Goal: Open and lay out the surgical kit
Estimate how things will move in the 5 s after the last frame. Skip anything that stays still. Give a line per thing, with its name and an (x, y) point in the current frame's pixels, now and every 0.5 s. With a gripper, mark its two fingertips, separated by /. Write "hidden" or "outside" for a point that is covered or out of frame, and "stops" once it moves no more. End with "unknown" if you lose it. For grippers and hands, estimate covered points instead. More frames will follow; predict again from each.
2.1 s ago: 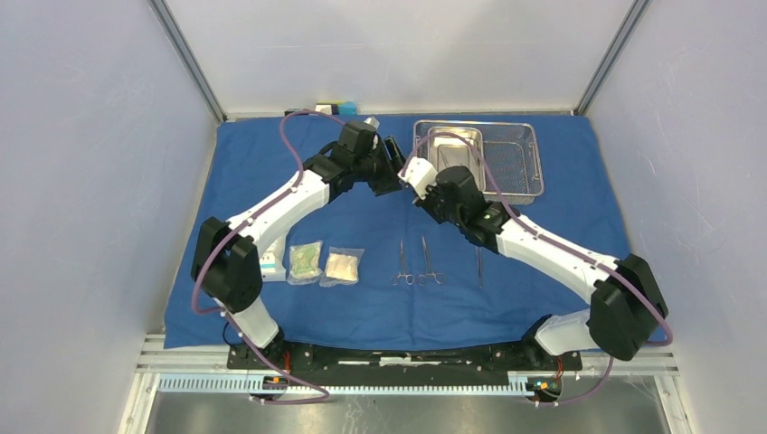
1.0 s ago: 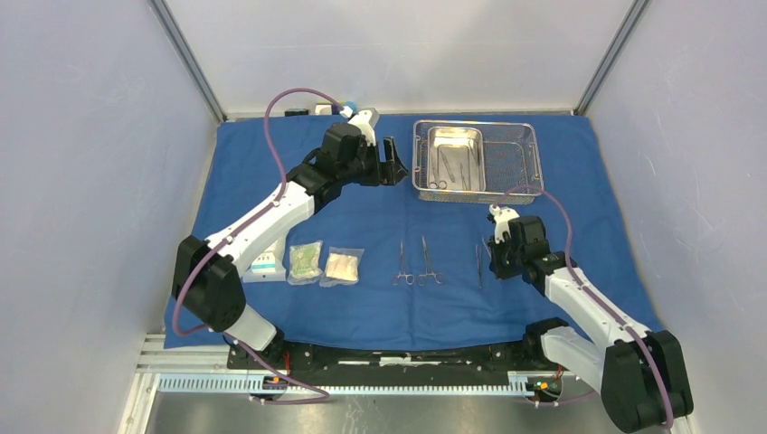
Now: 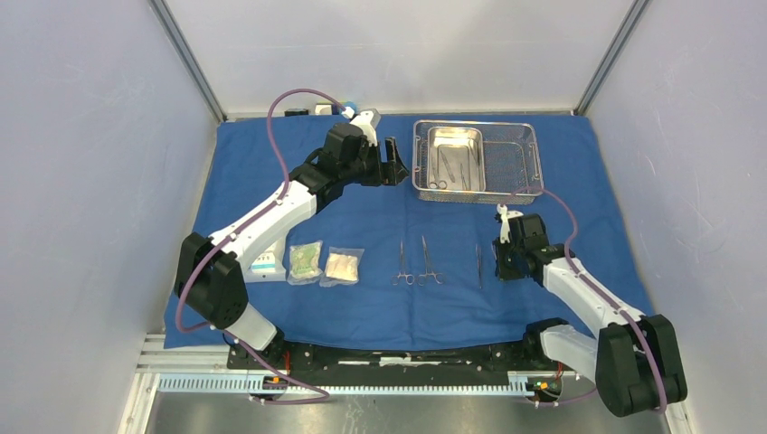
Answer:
robot's right gripper: (497, 273)/(497, 273) (496, 273)/(498, 272) (496, 272)/(499, 271) (495, 268)/(497, 268) (494, 262)/(501, 261) (502, 240)/(508, 236) (506, 270)/(511, 262) (502, 277)/(505, 269) (498, 278)/(501, 271) stops

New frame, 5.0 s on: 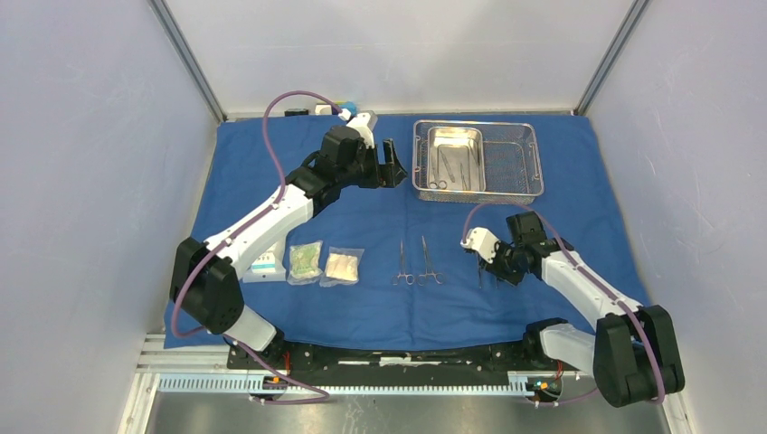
robot's right gripper: (496, 278)/(498, 271) (495, 277)/(497, 271) (488, 253)/(497, 241) (485, 250)/(494, 241) (484, 251)/(492, 244) (487, 249)/(491, 245) (490, 246)/(492, 244) stops

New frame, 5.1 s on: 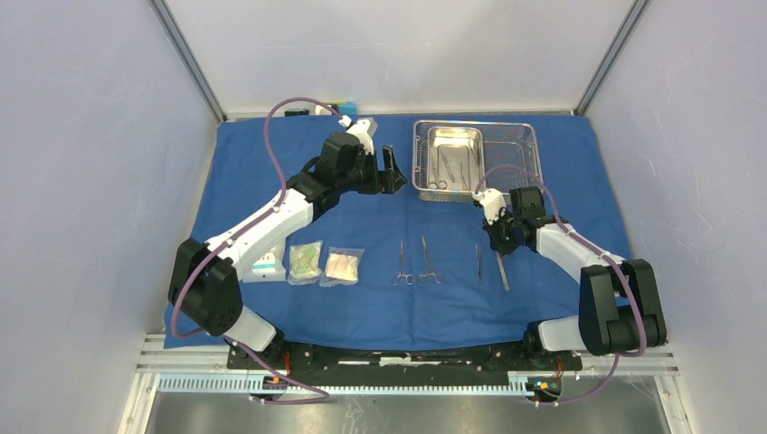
slim metal tweezers: (502, 271) (491, 272) (479, 244) (463, 217) (458, 215) (456, 219) (459, 232) hidden (491, 270) stops
robot's left gripper: (380, 179)/(406, 180) (380, 181)/(406, 182) (395, 187)/(417, 191) (445, 214)/(463, 222) (459, 215)/(468, 218) (461, 222)/(463, 222) (466, 235)/(467, 235) (483, 258)/(484, 258) (499, 269)/(502, 269) (491, 271)/(494, 271) (488, 270)/(496, 271)
robot's right gripper: (491, 246)/(491, 246) (481, 246)/(481, 246) (473, 226)/(473, 226) (463, 181)/(463, 181) (461, 190)/(461, 190) (462, 191)/(462, 191) (478, 179)/(494, 173) (517, 176)/(540, 172) (527, 190)/(550, 188) (530, 196)/(553, 194) (528, 201)/(551, 199)

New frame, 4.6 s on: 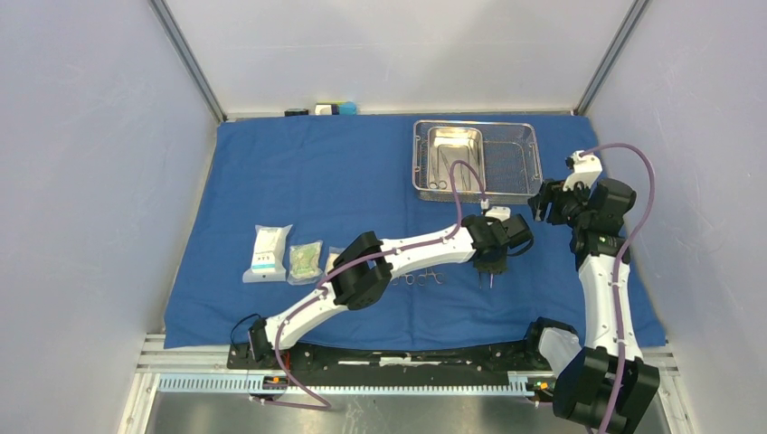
robot's left gripper: (491, 271)/(495, 271) (488, 270)/(496, 271) (489, 263)/(504, 267) (461, 211)/(492, 232) (397, 168)/(420, 195) (377, 160)/(399, 184) (381, 155)/(403, 178) stops
robot's right gripper: (529, 199)/(552, 197) (528, 202)/(550, 199) (534, 199)/(558, 196) (525, 166)/(551, 159) (464, 148)/(484, 136) (441, 154)/(457, 143) (450, 176)/(466, 166) (459, 181)/(472, 173) (465, 174)/(465, 174) (456, 166)/(456, 166) (456, 171)/(465, 165)

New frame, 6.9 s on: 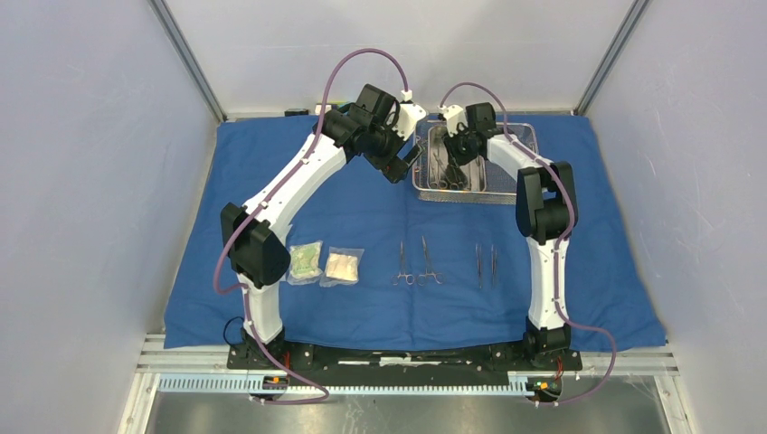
small steel scissors: (449, 173) (449, 172) (449, 170) (452, 153) (447, 144) (442, 140) stops
robot's left gripper: (382, 154)/(405, 176) (382, 154)/(405, 177) (381, 153)/(404, 176) (381, 136)/(405, 155) (418, 129)/(437, 137) (434, 116)/(446, 122) (422, 132)/(433, 135) (434, 125)/(440, 130) (438, 127)/(441, 131) (444, 134)/(445, 136) (445, 136)/(445, 136)
robot's right gripper: (450, 162)/(455, 159) (448, 160)/(448, 160) (443, 156)/(443, 156) (444, 131)/(444, 131) (444, 112)/(444, 112) (436, 124)/(436, 124) stops

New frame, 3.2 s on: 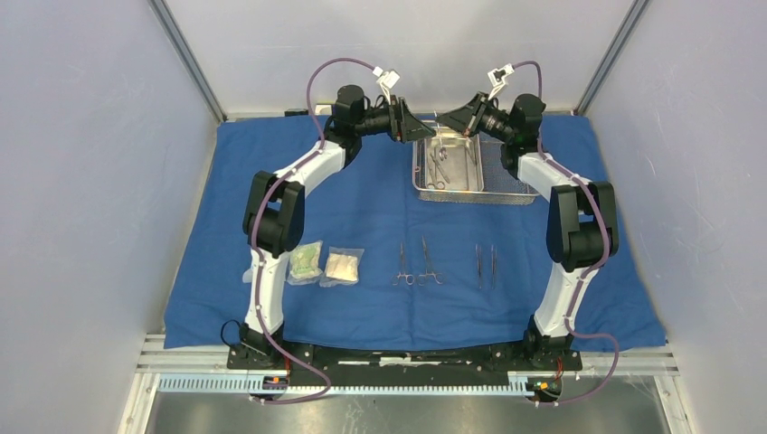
small steel scissors: (439, 138) (436, 138) (436, 138) (436, 139) (436, 139) (433, 146) (407, 186) (384, 226) (376, 253) (376, 265) (375, 270)
robot's left gripper: (428, 129)/(436, 133) (434, 126)/(440, 130) (441, 129)/(444, 132) (445, 134)/(446, 135) (445, 136)/(445, 136) (443, 142)/(444, 142) (410, 157)/(412, 157) (379, 221)/(381, 221) (383, 248)/(385, 248) (379, 261)/(381, 261) (376, 265)/(378, 265)
robot's right gripper: (438, 118)/(438, 118) (437, 120)/(437, 120) (438, 119)/(438, 119) (438, 119)/(438, 119) (438, 120)/(438, 120) (439, 122)/(442, 122) (462, 121)/(468, 120) (474, 149)/(482, 145) (485, 176)/(495, 170) stops

